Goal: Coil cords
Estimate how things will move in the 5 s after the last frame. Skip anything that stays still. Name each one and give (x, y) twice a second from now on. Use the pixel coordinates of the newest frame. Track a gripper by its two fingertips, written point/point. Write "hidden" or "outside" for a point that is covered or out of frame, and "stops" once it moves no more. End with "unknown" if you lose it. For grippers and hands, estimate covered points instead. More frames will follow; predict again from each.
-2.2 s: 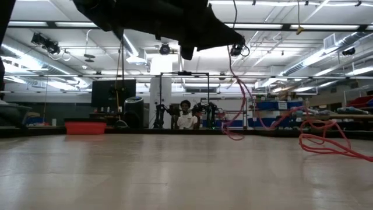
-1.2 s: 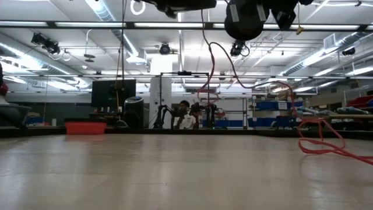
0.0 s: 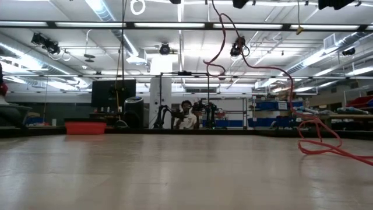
red cord: (284, 90) (287, 91) (295, 92) (297, 90) (302, 89) (306, 93) (300, 101) (297, 105) (296, 104) (295, 106) (293, 111)

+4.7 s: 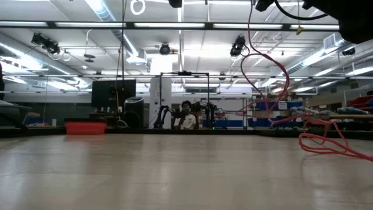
red cord: (294, 107) (293, 113) (290, 114) (290, 114) (290, 114) (289, 114) (279, 111) (279, 100) (286, 91) (291, 90) (307, 89)
black spool: hidden hidden hidden hidden hidden hidden (232, 3) (229, 12) (228, 20) (231, 15) (221, 1)
robot's left gripper: outside outside outside outside outside outside (223, 1)/(223, 1) (219, 13)/(219, 13) (218, 19)/(219, 19) (221, 16)/(221, 16) outside
robot's right gripper: outside outside outside (248, 23)/(250, 26) (246, 38)/(248, 41) (232, 56)/(233, 56) (199, 51)/(199, 51) (192, 17)/(192, 17) outside outside (253, 6)/(255, 6)

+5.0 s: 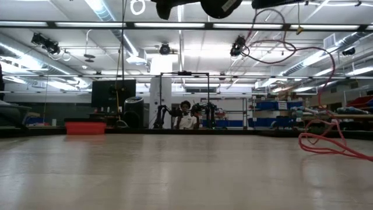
red cord: (307, 89) (291, 94) (293, 93) (293, 93) (293, 93) (291, 93) (292, 95) (295, 106) (298, 107) (313, 107) (319, 111)
robot's right gripper: (253, 6)/(255, 6) (260, 42)/(261, 44) (259, 41)/(260, 42) (246, 27)/(248, 28) (243, 22)/(245, 23) (239, 35)/(240, 34) (239, 35)/(239, 34) (240, 65)/(240, 65) (248, 86)/(248, 86) (290, 113)/(289, 115) (314, 61)/(308, 77)

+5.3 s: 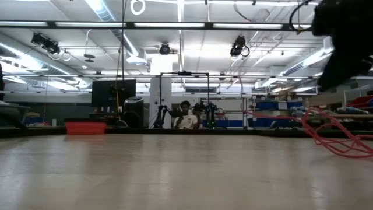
red cord: (313, 118) (308, 124) (307, 126) (307, 131) (308, 133) (309, 129) (311, 117) (310, 111) (307, 110) (308, 111) (303, 110)
black spool: hidden hidden (228, 4) (236, 16) (242, 25) (241, 27) hidden hidden hidden hidden hidden
robot's left gripper: outside outside outside (224, 22)/(224, 21) (232, 26)/(232, 26) (229, 32)/(232, 26) (230, 24)/(233, 12) (230, 21)/(233, 8) (231, 12)/outside (234, 6)/outside (233, 9)/outside
robot's right gripper: (321, 84)/(322, 90) outside/(251, 0) (253, 12)/(251, 20) (260, 3)/(256, 14) (249, 15)/(247, 21) (249, 13)/(249, 13) outside outside outside outside outside

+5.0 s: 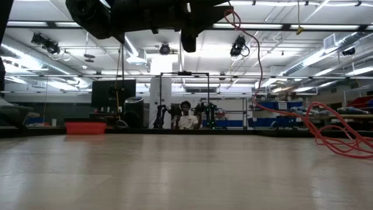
red cord: (303, 110) (303, 109) (303, 108) (303, 110) (302, 110) (300, 111) (292, 109) (287, 110) (288, 108) (287, 109) (286, 111)
black spool: hidden hidden hidden hidden hidden hidden hidden (239, 26) (230, 24) (227, 24) (226, 24)
robot's left gripper: (233, 9)/outside (233, 13)/(233, 12) (234, 8)/(234, 4) (234, 8)/(234, 1) (234, 8)/(234, 6) (229, 17)/(229, 17) (203, 12)/(203, 12) (196, 6)/(196, 6) (195, 4)/(195, 4) outside (192, 2)/(192, 2)
robot's right gripper: outside outside outside outside outside outside outside (244, 14)/(244, 14) (234, 10)/(234, 10) (228, 22)/(228, 22) (228, 30)/(227, 30)

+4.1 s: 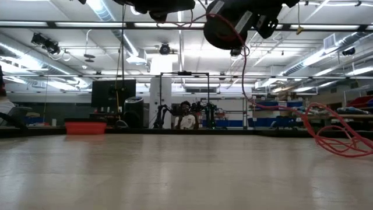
red cord: (288, 107) (287, 109) (286, 112) (284, 114) (297, 111) (310, 110) (315, 110) (313, 112) (311, 114) (309, 115) (307, 116)
robot's left gripper: (194, 6)/(194, 6) outside (193, 4)/(192, 4) (191, 15)/(191, 15) (212, 10)/(212, 10) outside outside outside outside outside outside
robot's right gripper: (235, 9)/(235, 9) (228, 23)/(228, 23) (227, 28)/(227, 29) (230, 13)/(230, 14) outside outside outside outside outside outside outside

